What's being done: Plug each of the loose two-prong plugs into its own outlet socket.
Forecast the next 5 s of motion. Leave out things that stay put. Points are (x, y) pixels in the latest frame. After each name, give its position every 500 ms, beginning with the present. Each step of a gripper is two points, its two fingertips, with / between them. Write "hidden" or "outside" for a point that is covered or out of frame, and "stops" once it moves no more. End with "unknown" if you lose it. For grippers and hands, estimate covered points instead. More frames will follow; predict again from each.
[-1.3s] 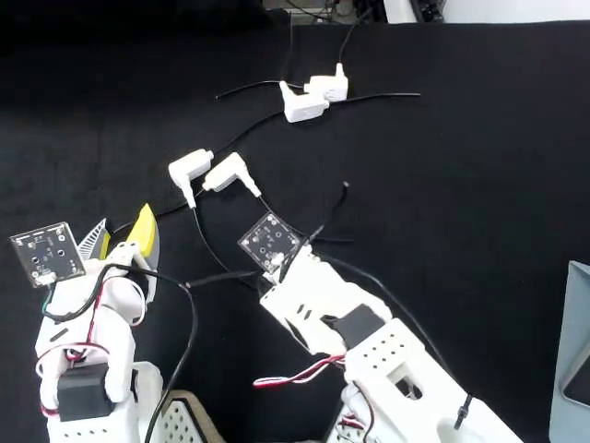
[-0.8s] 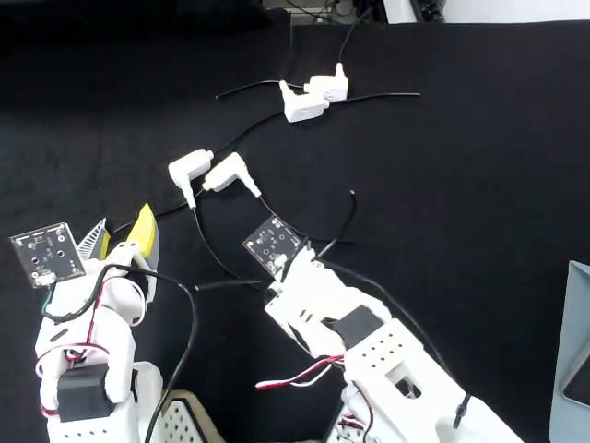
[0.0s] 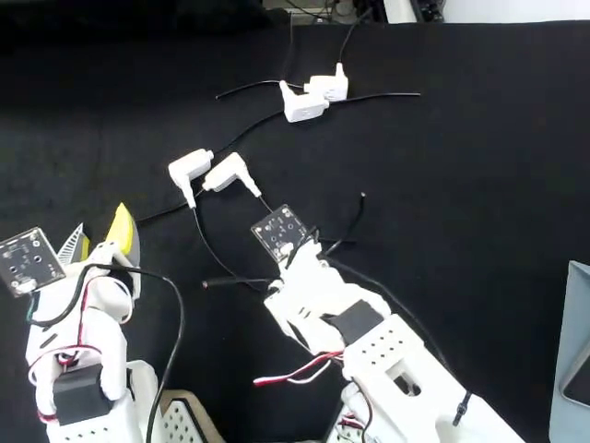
white plug with black cables: (301, 274) (301, 271) (296, 259) (284, 247) (279, 249) hidden (278, 256) stops
left gripper: (82, 223)/(122, 203) (81, 223)/(121, 203) (81, 223)/(121, 203) (81, 223)/(121, 203) (81, 223)/(121, 203) (80, 222)/(120, 201) (78, 217)/(113, 199) (81, 222)/(88, 219) (116, 229)/(122, 227) (120, 243)/(126, 242) (125, 257)/(131, 257)
right gripper: (289, 279)/(307, 268) (290, 276)/(308, 265) (285, 263)/(303, 251) (268, 245)/(293, 232) (255, 229)/(291, 214) (256, 200)/(296, 191) (283, 192)/(322, 186) (343, 221)/(352, 219) (348, 235)/(354, 234) (355, 252)/(362, 251) (362, 268)/(369, 267)

